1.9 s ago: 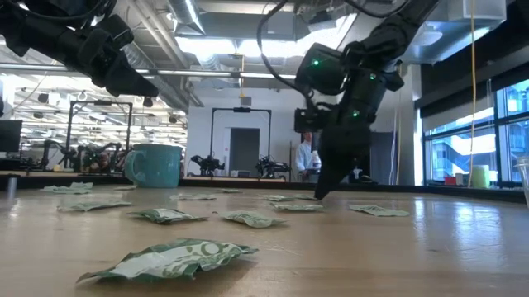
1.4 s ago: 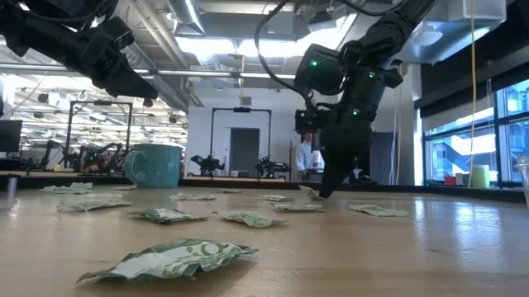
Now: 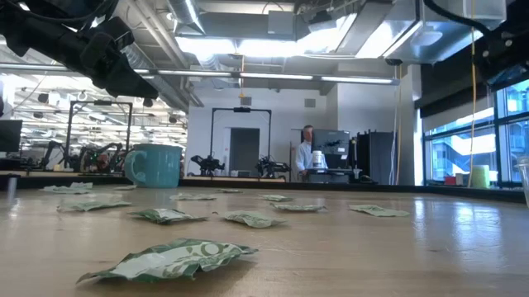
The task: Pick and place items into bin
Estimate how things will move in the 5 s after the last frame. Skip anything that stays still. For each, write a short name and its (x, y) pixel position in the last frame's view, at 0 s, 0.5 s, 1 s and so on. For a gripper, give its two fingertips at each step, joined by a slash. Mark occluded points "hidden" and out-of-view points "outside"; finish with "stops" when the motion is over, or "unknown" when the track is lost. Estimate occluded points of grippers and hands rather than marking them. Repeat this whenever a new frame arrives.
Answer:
robot's left gripper: (158, 97)/(158, 95) (158, 97)/(158, 95) (158, 97)/(158, 95) (158, 97)/(157, 95) (158, 97)/(157, 95) (158, 97)/(157, 95) (158, 97)/(157, 95) (158, 97)/(157, 95) (158, 97)/(157, 95) (158, 112)/(158, 111) (137, 131)/(139, 130)
robot's right gripper: outside outside (426, 103)/(425, 108) (382, 176)/(377, 176) (391, 215)/(385, 213) (395, 210)/(395, 210) (507, 105)/(507, 105) outside outside (489, 113)/(489, 117) (373, 84)/(370, 90)

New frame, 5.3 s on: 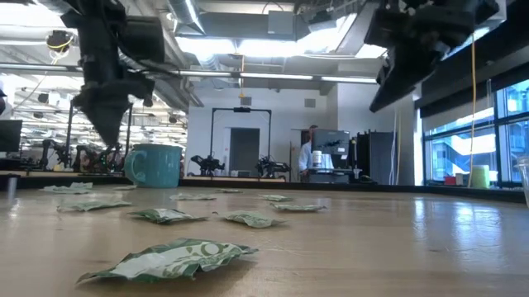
green tea packet: (81, 186) (81, 186) (81, 186) (81, 185) (82, 185) (123, 161) (208, 102) (252, 78) (268, 76) stops
robot's left gripper: (108, 145)/(112, 145) (94, 155)/(98, 155) (82, 172)/(90, 175) (74, 190)/(80, 192) (77, 191)/(79, 192) (120, 165)/(121, 165) (218, 97)/(218, 97) (256, 55)/(255, 54) (264, 69)/(264, 68) (262, 67)/(262, 66) (262, 63)/(262, 61)
robot's right gripper: (376, 105)/(373, 110) (381, 113)/(377, 117) (377, 114)/(372, 117) (375, 115)/(371, 118) (375, 115)/(371, 118) (375, 116)/(371, 118) (342, 84)/(339, 86) (312, 58)/(307, 55) (288, 64)/(283, 59) (279, 83)/(274, 77) (277, 82)/(277, 81)

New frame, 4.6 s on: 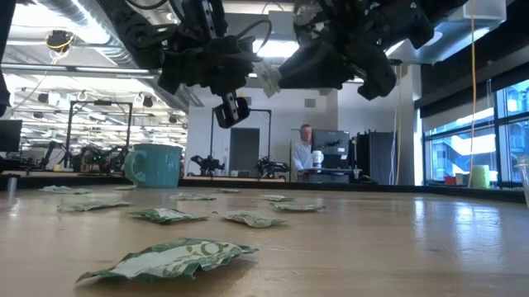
green tea packet: (267, 78) (269, 78) (381, 93) (493, 109) hidden hidden hidden hidden hidden hidden hidden
robot's left gripper: (261, 65)/(261, 64) (262, 63)/(261, 60) (252, 81)/(246, 71) (261, 92)/(254, 86) (261, 93)/(255, 87) (261, 93)/(256, 88) (266, 104)/(262, 99) (249, 139)/(247, 137) (240, 145)/(239, 144) (234, 159)/(234, 158) (230, 169)/(231, 169)
robot's right gripper: (280, 84)/(275, 79) (277, 83)/(277, 83) (309, 63)/(308, 63) (514, 98)/(514, 98) outside outside outside (464, 83)/(462, 89) (420, 97)/(417, 102) (406, 81)/(403, 88) (405, 89)/(402, 94)

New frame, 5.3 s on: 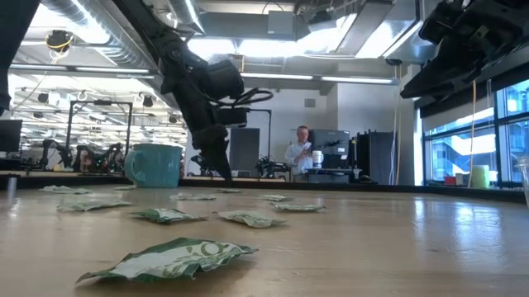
green tea packet: (229, 191) (229, 191) (229, 189) (253, 149) (279, 85) (284, 68) (284, 67) (285, 66) (301, 60) (393, 71) hidden
robot's left gripper: (229, 179)/(229, 179) (228, 191)/(228, 192) (228, 191)/(228, 191) (248, 157)/(248, 156) (285, 69)/(284, 66) (285, 61)/(284, 58) (285, 59)/(284, 56) (285, 60)/(284, 56) (285, 67)/(281, 55) (284, 89)/(278, 80) (288, 95)/(283, 89)
robot's right gripper: (405, 89)/(402, 95) (406, 90)/(402, 95) (406, 90)/(402, 95) (398, 78)/(394, 83) (353, 68)/(348, 67) (321, 52)/(317, 50) (297, 67)/(292, 66) (296, 69)/(295, 68) (299, 68)/(299, 68) (385, 80)/(385, 80) outside

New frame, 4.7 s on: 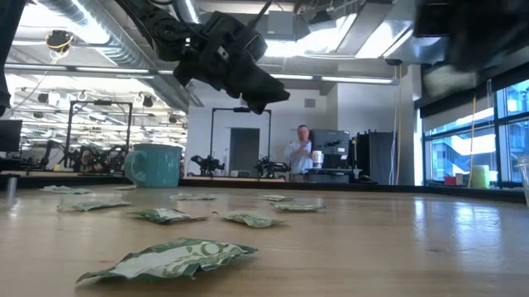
robot's left gripper: (288, 95)/(283, 88) (288, 95)/(283, 89) (288, 95)/(283, 89) (288, 95)/(283, 89) (285, 99)/(281, 93) (285, 105)/(282, 100) (270, 136)/(266, 135) (268, 171)/(265, 172) (269, 196)/(266, 198) (263, 203)/(263, 203) (259, 205)/(257, 207)
robot's right gripper: (460, 71)/(460, 71) outside outside outside outside outside (506, 112)/(505, 119) (451, 71)/(448, 80) stops

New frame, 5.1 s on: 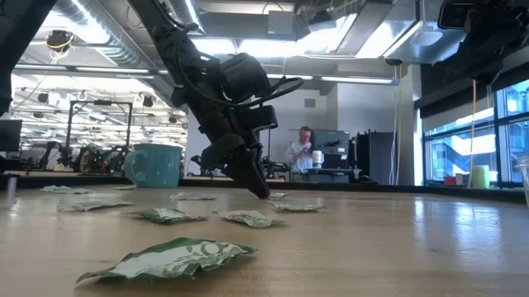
green tea packet: (274, 196) (269, 195) (292, 145) (310, 106) (318, 86) (323, 73) (327, 71) (333, 64) hidden hidden hidden
robot's left gripper: (258, 206)/(256, 208) (251, 209)/(251, 209) (273, 151)/(273, 151) (307, 105)/(307, 105) (311, 87)/(311, 87) (317, 76)/(317, 76) (317, 75)/(317, 75) (296, 91)/(299, 94) (274, 112)/(274, 113) stops
robot's right gripper: (450, 72)/(448, 80) (450, 72)/(448, 80) (413, 53)/(411, 62) (352, 54)/(358, 72) (323, 61)/(332, 81) (323, 66)/(328, 77) (325, 70)/(326, 73) (347, 61)/(348, 61) outside outside outside

